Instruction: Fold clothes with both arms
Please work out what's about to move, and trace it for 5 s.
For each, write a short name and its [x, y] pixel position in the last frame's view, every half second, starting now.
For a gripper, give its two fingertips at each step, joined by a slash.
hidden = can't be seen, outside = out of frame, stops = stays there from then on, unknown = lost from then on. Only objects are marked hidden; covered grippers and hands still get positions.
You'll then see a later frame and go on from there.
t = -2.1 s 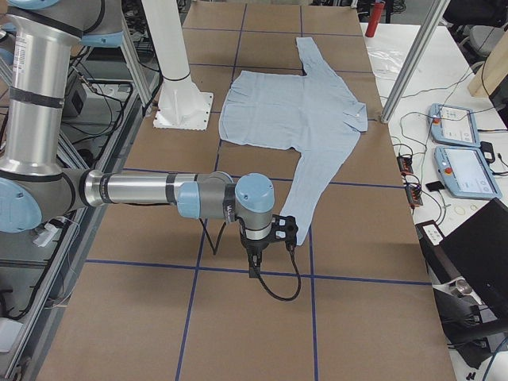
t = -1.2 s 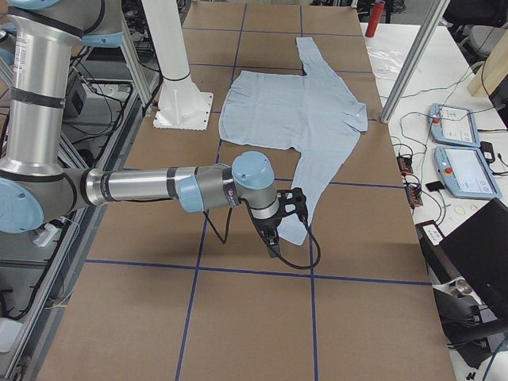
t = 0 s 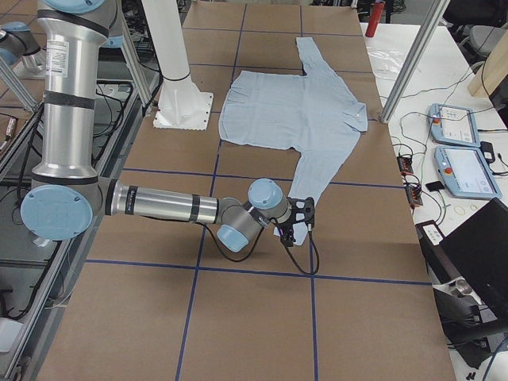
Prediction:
robot's right gripper: [294, 215]/[293, 240] [292, 218]/[290, 239] [289, 221]/[287, 238] [287, 223]/[285, 239] [286, 225]/[285, 237] [288, 222]/[288, 224] [293, 215]/[293, 215] [311, 183]/[311, 184] [324, 131]/[324, 132] [318, 96]/[318, 96] [312, 83]/[312, 83]

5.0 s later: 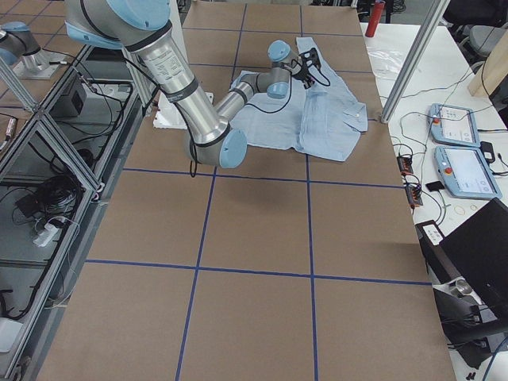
robot's left gripper: outside outside outside outside outside outside/[299, 3] [302, 17]/[300, 22] [302, 34]/[302, 38] [301, 37]/[300, 41] stops
robot's right gripper: [313, 83]/[313, 83] [305, 83]/[305, 83] [303, 83]/[303, 85] [303, 72]/[305, 84] [327, 83]/[326, 96] [344, 115]/[347, 131] [347, 151]/[353, 171] [340, 165]/[346, 187] [334, 168]/[340, 190] [328, 167]/[334, 189] [328, 167]/[333, 189]

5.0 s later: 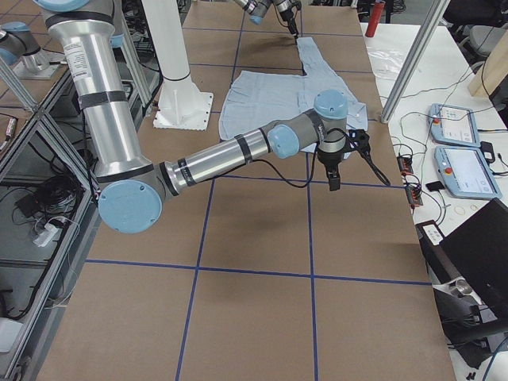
robot's left gripper: [298, 36]/[297, 40] [298, 37]/[297, 41] [299, 38]/[298, 41] [298, 38]/[298, 41] [298, 38]/[298, 41] [299, 39]/[298, 41] [298, 40]/[298, 40] [302, 40]/[302, 40] [319, 42]/[319, 42] [324, 64]/[323, 64] [313, 92]/[313, 92]

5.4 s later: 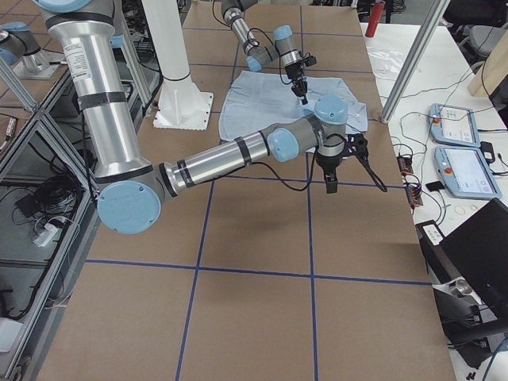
robot's left gripper: [305, 105]/[305, 105] [299, 115]/[298, 115] [298, 106]/[289, 112] [295, 77]/[284, 85] [278, 58]/[272, 64] [260, 61]/[257, 68] [252, 69]/[250, 75] [249, 72]/[248, 76] [247, 74]/[246, 76] stops
robot's right gripper: [325, 169]/[330, 192] [325, 170]/[330, 192] [322, 166]/[326, 188] [293, 134]/[292, 154] [255, 116]/[250, 132] [240, 116]/[234, 132] [239, 116]/[233, 132] [238, 117]/[233, 132] [238, 117]/[233, 133] [237, 119]/[232, 134] [235, 122]/[229, 137]

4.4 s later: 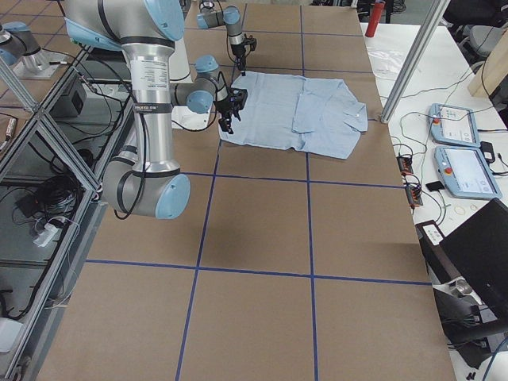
light blue long-sleeved shirt: [294, 114] [294, 114] [294, 114] [294, 114] [294, 114] [294, 114] [294, 114] [294, 114] [294, 113] [293, 112] [284, 112]
robot's left gripper: [245, 75]/[244, 77] [244, 75]/[244, 75] [244, 74]/[244, 74] [244, 75]/[244, 75] [242, 75]/[242, 75] [242, 75]/[242, 75] [242, 75]/[242, 75] [242, 75]/[242, 75] [241, 73]/[241, 73] [235, 67]/[235, 67] [222, 65]/[222, 65]
robot's right gripper: [237, 118]/[232, 133] [235, 122]/[229, 137] [234, 126]/[228, 141] [227, 132]/[223, 143] [224, 136]/[220, 145] [226, 136]/[223, 144] [229, 138]/[227, 143] [229, 139]/[228, 143] [230, 138]/[230, 138] [231, 135]/[231, 135] [216, 132]/[216, 132]

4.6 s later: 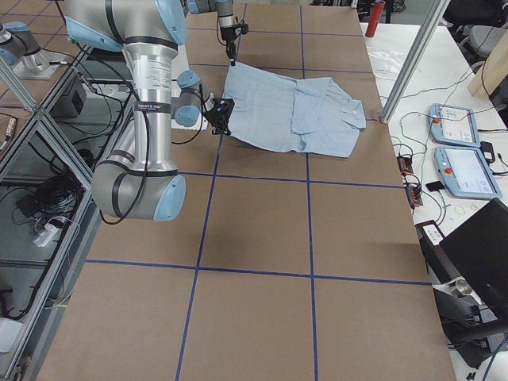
light blue long-sleeved shirt: [293, 112] [283, 113] [273, 113] [273, 114] [281, 115] [289, 116] stops
robot's left gripper: [234, 67]/[234, 67] [219, 65]/[219, 65] [205, 57]/[205, 57] [222, 65]/[222, 65] [256, 67]/[256, 67] [282, 64]/[282, 64] [295, 66]/[295, 66] [303, 77]/[303, 77] [307, 75]/[307, 75] [307, 71]/[307, 74] [292, 62]/[290, 68]
robot's right gripper: [229, 135]/[229, 135] [214, 132]/[214, 132] [205, 127]/[205, 127] [227, 124]/[227, 124] [268, 118]/[268, 118] [301, 117]/[301, 117] [315, 121]/[315, 121] [323, 140]/[323, 140] [326, 145]/[326, 145] [326, 144]/[326, 148] [328, 138]/[327, 153]

